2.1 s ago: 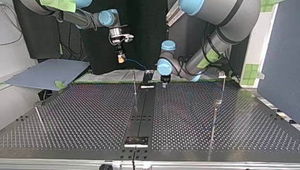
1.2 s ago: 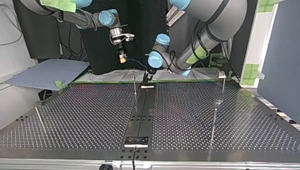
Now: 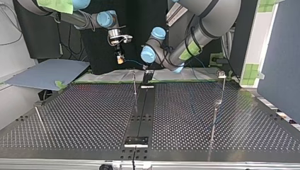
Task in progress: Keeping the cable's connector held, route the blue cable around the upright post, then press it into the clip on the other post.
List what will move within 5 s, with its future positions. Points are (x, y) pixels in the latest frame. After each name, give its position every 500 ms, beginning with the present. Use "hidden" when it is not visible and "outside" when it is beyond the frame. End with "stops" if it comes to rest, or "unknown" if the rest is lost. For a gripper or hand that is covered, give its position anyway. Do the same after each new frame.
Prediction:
blue cable: (190, 89) (190, 88) (188, 87) (185, 86) (183, 87) (184, 87) (186, 87) (188, 87) (189, 87) stops
robot's right gripper: (121, 60) (121, 61) (118, 63) (110, 67) (105, 69) (106, 69) (112, 68) (115, 67) (119, 66) (121, 65) (121, 65)

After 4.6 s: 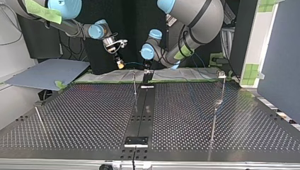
blue cable: (190, 86) (190, 86) (190, 86) (189, 86) (188, 86) (187, 87) (186, 88) (186, 89) (185, 89) stops
robot's left gripper: (145, 69) (146, 71) (147, 71) (144, 67) (144, 69) (144, 73) (141, 76) (140, 78) (140, 79) (142, 80) (143, 83)
robot's right gripper: (121, 65) (121, 65) (120, 65) (117, 68) (114, 72) (113, 76) (111, 78) (111, 79) (112, 78) (112, 80) (111, 82)

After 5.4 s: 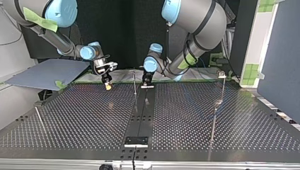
robot's left gripper: (144, 84) (145, 85) (146, 86) (143, 84) (143, 83) (141, 77) (137, 73) (137, 70) (137, 70) (138, 70) (140, 70)

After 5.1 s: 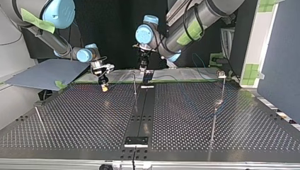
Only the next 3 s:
robot's left gripper: (141, 70) (148, 67) (153, 58) (158, 49) (163, 43) stops

